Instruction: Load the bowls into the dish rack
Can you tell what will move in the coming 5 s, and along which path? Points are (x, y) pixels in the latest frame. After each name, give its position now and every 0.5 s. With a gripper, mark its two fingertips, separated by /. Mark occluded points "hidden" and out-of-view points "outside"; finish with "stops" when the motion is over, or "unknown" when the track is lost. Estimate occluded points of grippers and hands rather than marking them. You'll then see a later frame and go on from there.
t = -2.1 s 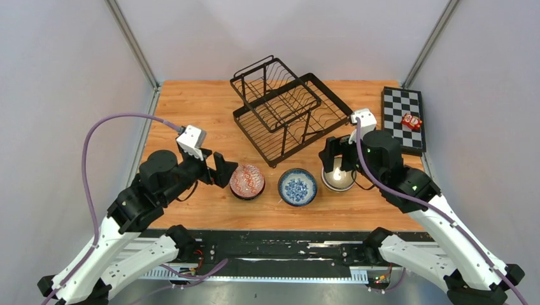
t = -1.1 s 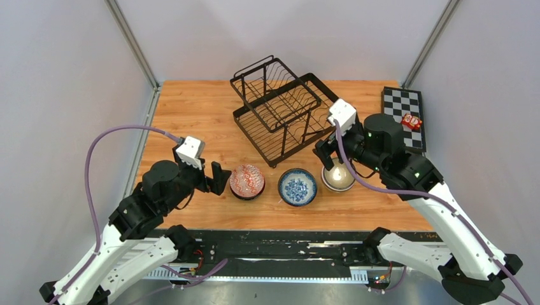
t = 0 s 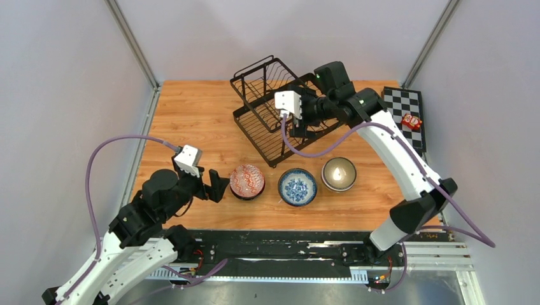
black wire dish rack: (290, 111) (290, 111) (290, 111) (290, 111) (289, 111) (285, 107) (282, 104) stops
robot's right gripper: (292, 133)/(292, 105) (291, 132)/(289, 110) (290, 125)/(289, 114) (288, 123)/(288, 116) (281, 122)/(281, 116) (261, 114)/(262, 109) (244, 104)/(246, 100) (242, 96)/(250, 85) (275, 98)/(291, 81) (322, 118)/(341, 109) (330, 132)/(347, 130)

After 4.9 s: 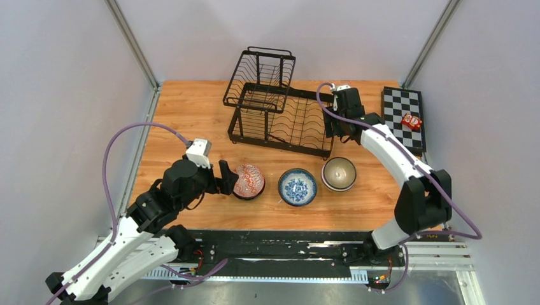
robot's left gripper: (214, 170)/(238, 175) (213, 172)/(237, 176) (213, 172)/(237, 177) (215, 174)/(238, 180) (212, 175)/(235, 181) (212, 175)/(235, 182) (212, 175)/(235, 182) (212, 175)/(235, 182) (212, 175)/(235, 182) (212, 175)/(235, 181) (227, 168)/(250, 171)
robot's right gripper: (330, 131)/(347, 128) (326, 136)/(340, 135) (318, 133)/(330, 129) (306, 147)/(318, 139) (305, 154)/(317, 146) (307, 153)/(310, 150) (299, 155)/(300, 155) (283, 152)/(284, 152) (269, 151)/(270, 151) (267, 136)/(278, 132) (298, 123)/(313, 117)

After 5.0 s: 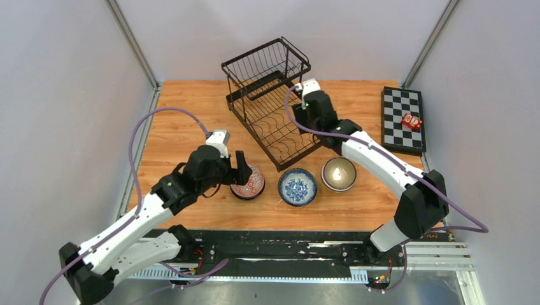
black wire dish rack: (279, 104) (279, 104) (279, 104) (279, 104) (279, 104) (279, 104) (283, 105) (289, 105) (289, 103) (291, 105) (292, 106)
robot's left gripper: (229, 167)/(251, 170) (254, 154)/(272, 152) (264, 154)/(279, 150) (270, 154)/(282, 150) (271, 157)/(278, 155) (271, 157)/(276, 155) (264, 155)/(268, 154) (254, 149)/(254, 149) stops
robot's right gripper: (301, 121)/(317, 116) (321, 113)/(336, 109) (320, 108)/(334, 105) (316, 108)/(329, 104) (316, 112)/(325, 110) (319, 114)/(321, 113) (323, 120)/(323, 120) (326, 133)/(326, 133) (324, 131)/(325, 131) (326, 136)/(326, 136) (328, 134)/(328, 134)

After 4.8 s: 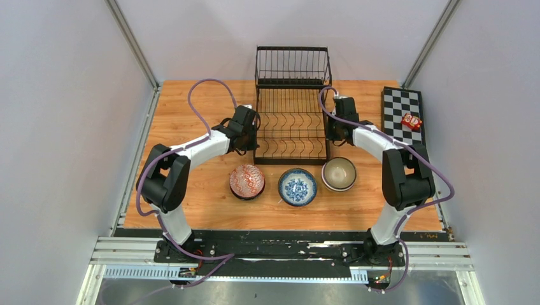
blue floral bowl: (297, 187) (297, 187) (297, 187) (297, 187) (297, 187) (297, 187) (297, 187) (295, 188) (289, 192) (282, 196) (282, 197)
robot's left gripper: (255, 146)/(255, 146) (255, 146)/(255, 146) (250, 145)/(257, 144) (238, 138)/(255, 136) (227, 155)/(248, 155) (222, 167)/(246, 168) (224, 170)/(247, 172) (223, 173)/(246, 175) (223, 174)/(246, 176) (221, 174)/(245, 176) (223, 179)/(246, 180)
robot's right gripper: (328, 135)/(328, 135) (327, 134)/(328, 134) (327, 126)/(335, 127) (332, 122)/(344, 122) (317, 148)/(334, 144) (309, 171)/(324, 165) (303, 180)/(318, 174) (300, 185)/(314, 179) (296, 189)/(307, 185) (288, 198)/(295, 194) (292, 196)/(306, 189)

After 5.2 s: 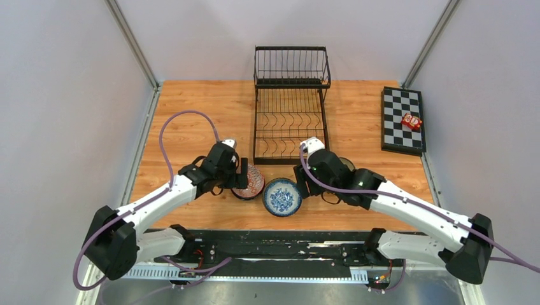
dark-rimmed beige bowl: (338, 174) (338, 174) (338, 174) (338, 174) (335, 174) (324, 179) (317, 184) (317, 185) (317, 185) (317, 183) (316, 176)
white bowl: hidden hidden (338, 175) (338, 175) (334, 176) (323, 181) (317, 185) stops
robot's left gripper: (225, 181)/(247, 182) (233, 184)/(244, 185) (237, 182)/(244, 183) (235, 185)/(242, 185) (233, 188)/(238, 188) (231, 191)/(235, 191) (229, 193)/(235, 193) (222, 188)/(238, 188) (218, 180)/(237, 180) (217, 174)/(237, 175) (223, 162)/(243, 165)
robot's right gripper: (297, 186)/(312, 179) (328, 167)/(347, 163) (345, 167)/(365, 169) (342, 178)/(359, 181) (338, 182)/(349, 184) (330, 185)/(338, 186) (325, 189)/(336, 189) (329, 177)/(339, 177) (330, 179)/(334, 179) (331, 178)/(332, 178) (334, 172)/(334, 172)

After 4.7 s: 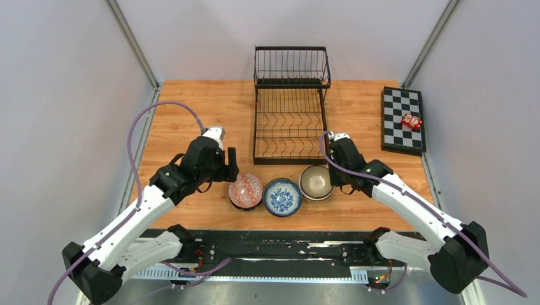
dark-rimmed beige bowl: (316, 182) (314, 173) (297, 166) (289, 165) (283, 165) (282, 165) (279, 167) (276, 167) (276, 163) (275, 159) (274, 158)
robot's left gripper: (218, 168)/(238, 170) (231, 160)/(250, 164) (250, 159)/(268, 164) (261, 161)/(278, 165) (265, 161)/(274, 162) (271, 163)/(271, 163) (268, 166)/(269, 166) (268, 165)/(269, 165) (271, 161)/(272, 161) (272, 157)/(272, 157) (271, 156)/(271, 156)
robot's right gripper: (333, 177)/(333, 177) (331, 166)/(332, 166) (312, 158)/(313, 158) (301, 156)/(301, 156) (299, 155)/(299, 155) (296, 154)/(296, 154) (293, 160)/(310, 152) (289, 175)/(312, 163) (280, 173)/(301, 163) (270, 169)/(290, 160) (268, 168)/(287, 158)

